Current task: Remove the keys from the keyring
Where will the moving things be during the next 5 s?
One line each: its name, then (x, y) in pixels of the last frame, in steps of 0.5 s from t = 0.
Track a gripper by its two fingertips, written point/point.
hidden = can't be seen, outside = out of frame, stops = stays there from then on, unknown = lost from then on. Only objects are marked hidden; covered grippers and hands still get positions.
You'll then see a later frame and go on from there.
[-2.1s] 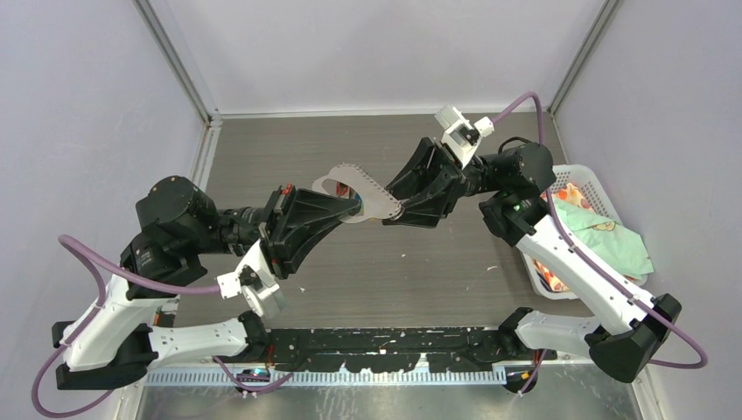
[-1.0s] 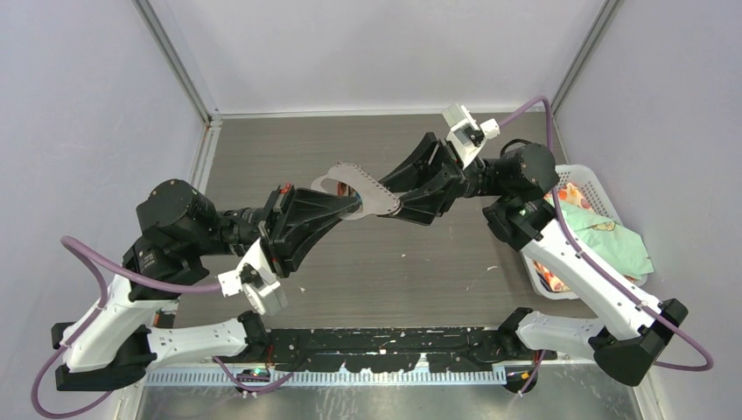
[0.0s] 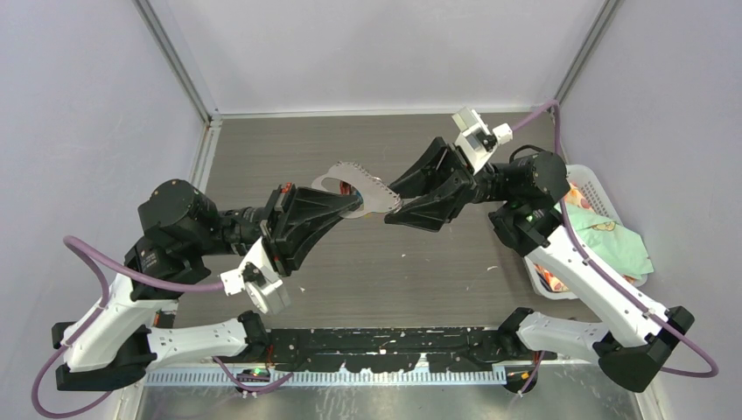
flat metal keyring plate: (357, 189) (359, 188) (359, 188) (359, 194) (367, 192) (373, 190) (377, 186) (383, 186) (390, 186) stops
bunch of keys with coloured tags: (354, 197) (357, 194) (356, 194) (355, 198) (361, 196) (367, 193) (371, 191) (379, 192) (386, 192) (384, 188) (384, 186)
robot's left gripper: (361, 202)/(361, 203) (364, 200)/(364, 201) (363, 200)/(363, 201) (362, 206)/(362, 207) (371, 203)/(371, 204) (377, 201)/(377, 202) (380, 198)/(380, 199) (388, 198)/(388, 199) (394, 197)/(394, 198) stops
robot's right gripper: (385, 216)/(377, 196) (383, 210)/(379, 191) (389, 199)/(388, 179) (382, 206)/(379, 189) (392, 211)/(390, 195) (384, 208)/(384, 198) (387, 206)/(387, 204) (392, 207)/(392, 206) (397, 207)/(397, 206) (406, 202)/(407, 201) (414, 199)/(414, 197)

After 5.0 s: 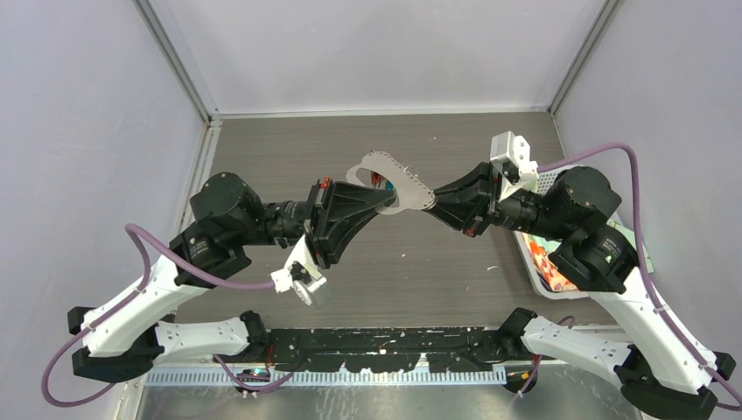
flat metal keyring plate: (391, 183) (396, 182) (410, 182) (411, 183) (408, 181) (402, 184) (395, 186) (388, 188) (381, 188) (381, 184) (386, 176)
bunch of keys with coloured tags: (384, 186) (390, 183) (402, 182) (402, 180) (400, 179) (396, 180) (393, 182) (395, 185) (392, 186) (387, 182) (382, 174)
robot's left gripper: (395, 196)/(395, 197) (402, 196)/(403, 197) (417, 201)/(417, 202) (421, 206)/(422, 207) (412, 203)/(412, 204) (394, 205)/(395, 206) (391, 208)/(392, 209) (386, 209)/(386, 211) (372, 211)/(373, 212) (374, 210)/(375, 211) (393, 207)/(393, 209)
robot's right gripper: (414, 198)/(414, 197) (410, 198)/(410, 196) (416, 193)/(416, 191) (416, 195)/(418, 183) (423, 212)/(427, 188) (442, 209)/(447, 182) (427, 178)/(430, 158) (426, 183)/(426, 160) (417, 152)/(414, 133) (434, 164)/(425, 145) (427, 165)/(421, 147)

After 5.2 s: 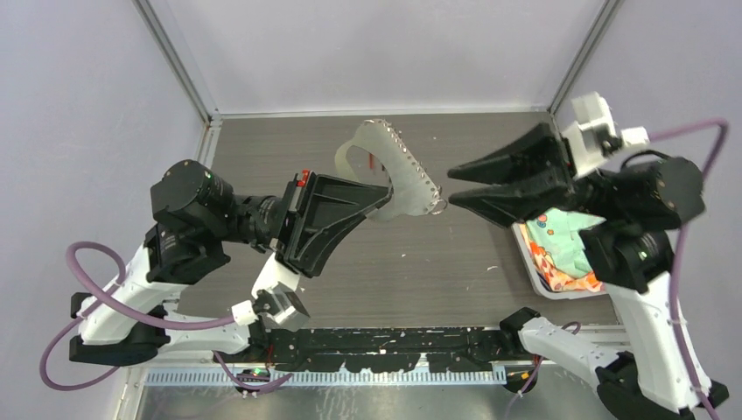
flat metal keyring plate: (388, 172) (380, 154) (382, 148) (388, 151) (386, 145) (383, 158) (386, 166) (393, 166) stops
bunch of keys with coloured tags: (380, 169) (358, 152) (359, 149) (367, 154) (366, 152) (365, 160) (369, 166) (378, 166) stops
robot's left gripper: (391, 195)/(392, 196) (396, 168)/(396, 169) (405, 168)/(405, 169) (411, 169)/(410, 170) (407, 165)/(407, 166) (389, 186)/(389, 187) (397, 189)/(397, 190) (409, 189)/(409, 190) stops
robot's right gripper: (447, 189)/(445, 167) (421, 166)/(424, 148) (428, 159)/(434, 143) (441, 155)/(442, 135) (456, 175)/(459, 148) (438, 133)/(436, 115) (440, 145)/(432, 126) (418, 147)/(413, 133) (415, 150)/(412, 137) (420, 160)/(417, 146) (413, 160)/(411, 148)

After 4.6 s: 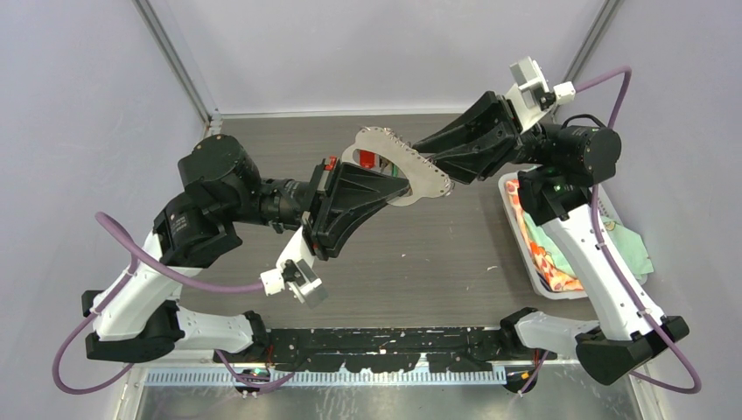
flat metal keyring plate: (395, 166) (397, 166) (397, 167) (398, 169) (399, 171) (403, 170) (405, 169) (418, 187) (423, 216) (419, 232) (411, 235)
bunch of keys with coloured tags: (380, 165) (380, 165) (380, 166) (383, 168) (384, 169) (387, 168) (383, 169) (409, 186) (435, 222) (437, 249) (429, 248)
robot's left gripper: (409, 188)/(409, 189) (410, 188)/(410, 189) (410, 189)/(410, 190) (410, 192)/(410, 193) (411, 192)/(411, 194) (418, 191)/(418, 192) (421, 191)/(421, 192) (422, 197)/(424, 203) (411, 232)/(418, 243) (384, 239)/(392, 248) (414, 263)/(422, 276)
robot's right gripper: (417, 161)/(414, 147) (414, 161)/(412, 149) (420, 164)/(418, 151) (421, 164)/(419, 151) (422, 164)/(420, 151) (420, 161)/(418, 149) (416, 152)/(416, 152) (429, 166)/(429, 166) (432, 206)/(432, 206) (440, 226)/(440, 226) (428, 229)/(428, 229)

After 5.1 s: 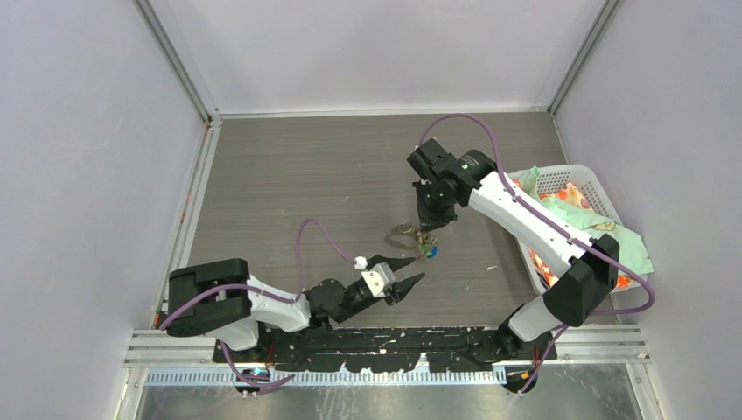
flat metal keyring plate: (408, 236) (403, 234) (406, 234) (404, 234) (402, 233) (403, 227) (403, 220) (401, 226) stops
robot's left gripper: (416, 259)/(424, 272) (414, 252)/(423, 263) (415, 245)/(424, 255) (411, 242)/(420, 250) (411, 239)/(421, 248) (409, 233)/(420, 242) (402, 228)/(414, 236) (408, 232)/(418, 241) (407, 228)/(421, 239) (414, 231)/(421, 238) (407, 232)/(408, 233)

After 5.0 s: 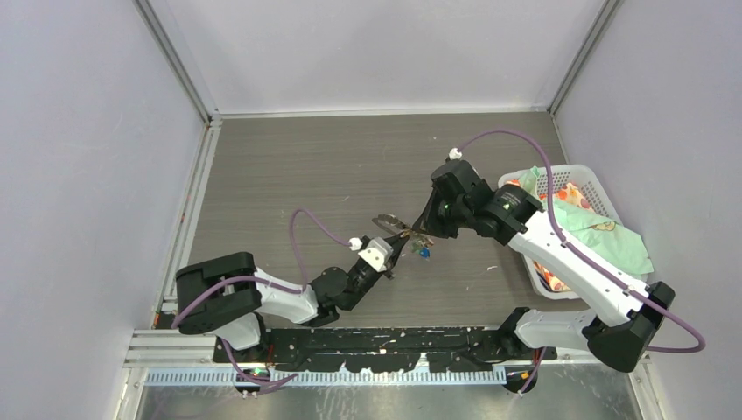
flat metal keyring plate: (397, 226) (385, 233) (384, 233) (376, 230) (381, 233) (388, 245) (382, 252) (378, 250) (371, 249) (371, 257) (370, 260)
bunch of keys with coloured tags: (422, 247) (398, 258) (399, 261) (393, 254) (397, 255) (402, 260) (398, 271) (395, 276) (395, 280) (389, 288) (372, 303)
robot's left gripper: (405, 231)/(406, 232) (388, 239)/(389, 239) (383, 239)/(384, 240) (380, 237)/(381, 237) (384, 242)/(385, 242) (389, 248)/(390, 248) (376, 256)/(377, 256) (372, 250)/(372, 251) (375, 262)/(376, 263) (368, 257)/(369, 258) (365, 262)/(366, 262)
robot's right gripper: (416, 228)/(416, 228) (400, 238)/(400, 238) (393, 237)/(393, 237) (386, 232)/(386, 232) (394, 233)/(394, 233) (400, 243)/(400, 243) (388, 258)/(388, 258) (379, 253)/(379, 253) (378, 262)/(378, 262) (375, 271)/(375, 271) (377, 278)/(377, 278)

